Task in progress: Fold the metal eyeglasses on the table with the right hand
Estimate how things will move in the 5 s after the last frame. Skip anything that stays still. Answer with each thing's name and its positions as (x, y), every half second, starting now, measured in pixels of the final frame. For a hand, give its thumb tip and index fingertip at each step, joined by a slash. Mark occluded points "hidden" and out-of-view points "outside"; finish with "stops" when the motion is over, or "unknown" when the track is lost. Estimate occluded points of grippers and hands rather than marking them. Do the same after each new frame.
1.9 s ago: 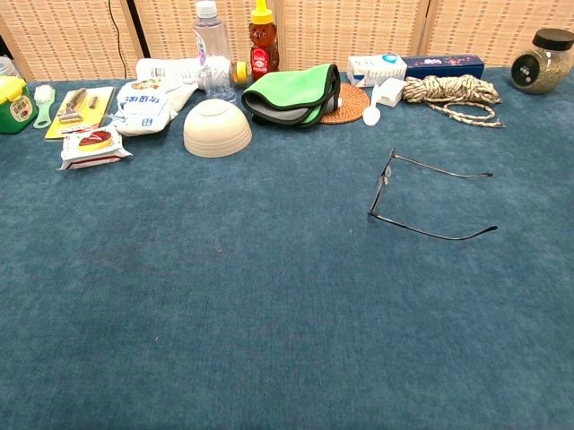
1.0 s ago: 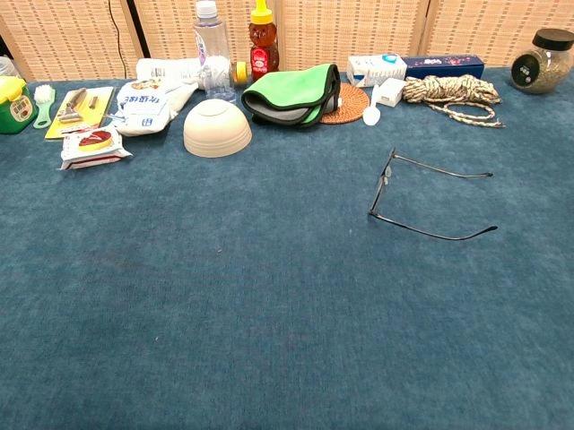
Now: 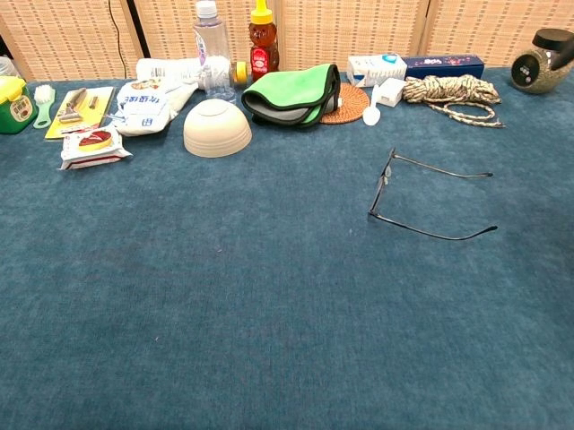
thin metal eyeglasses: (425, 195) (425, 195) (425, 195) (425, 195) (425, 194) (438, 200) (459, 209) (481, 220) (486, 224) stops
right robot hand: (572, 112)/(552, 68) (482, 119)/(448, 83) (431, 146)/(400, 117) (393, 170)/(365, 147) (384, 179)/(360, 162) (419, 184)/(395, 171) (462, 193)/(437, 181) (514, 206)/(488, 192) (554, 206)/(525, 191) (539, 198)/(509, 182) (502, 204)/(475, 192)

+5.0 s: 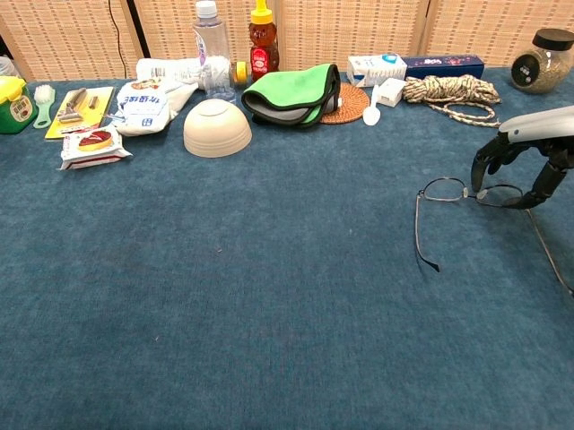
thin metal eyeglasses: (486, 224) (513, 232) (528, 239) (530, 240) (530, 240) (530, 240) (530, 240) (528, 240) (524, 240) (516, 238) (507, 233)
right robot hand: (502, 204)/(475, 192) (549, 218)/(520, 204) (571, 209)/(537, 180) (572, 224)/(565, 179) (572, 247)/(571, 192) (572, 264)/(563, 205) (572, 271)/(554, 215) (572, 271)/(548, 219) (567, 268)/(544, 224) (552, 253)/(547, 219) (531, 228)/(533, 198)

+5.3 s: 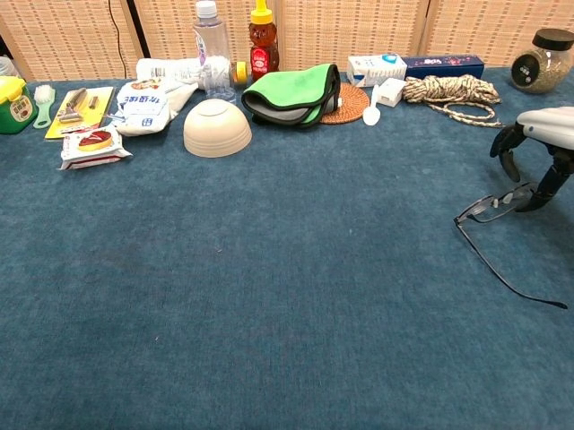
thin metal eyeglasses: (500, 229) (488, 223) (489, 222) (489, 222) (489, 222) (495, 221) (504, 218) (510, 215) (512, 213) (516, 210) (520, 206)
right robot hand: (517, 210)/(518, 181) (490, 201)/(481, 172) (501, 196)/(472, 153) (482, 225)/(429, 145) (457, 245)/(409, 158) (465, 249)/(418, 164) (485, 248)/(444, 178) (498, 246)/(465, 194) (503, 244)/(473, 198) (505, 241)/(480, 201) (500, 233)/(490, 202)

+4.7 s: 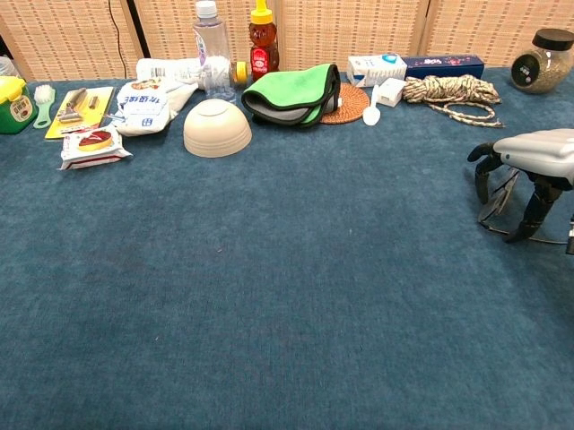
thin metal eyeglasses: (518, 208) (521, 205) (521, 205) (522, 205) (522, 205) (522, 205) (522, 205) (525, 208) (535, 214) stops
right robot hand: (503, 240)/(484, 202) (499, 229)/(493, 202) (499, 222)/(494, 198) (520, 218)/(495, 183) (543, 209)/(523, 177) (545, 207)/(530, 178) (522, 219)/(504, 190) (534, 228)/(514, 200) (558, 237)/(537, 210) (570, 237)/(555, 213) (572, 228)/(570, 202)

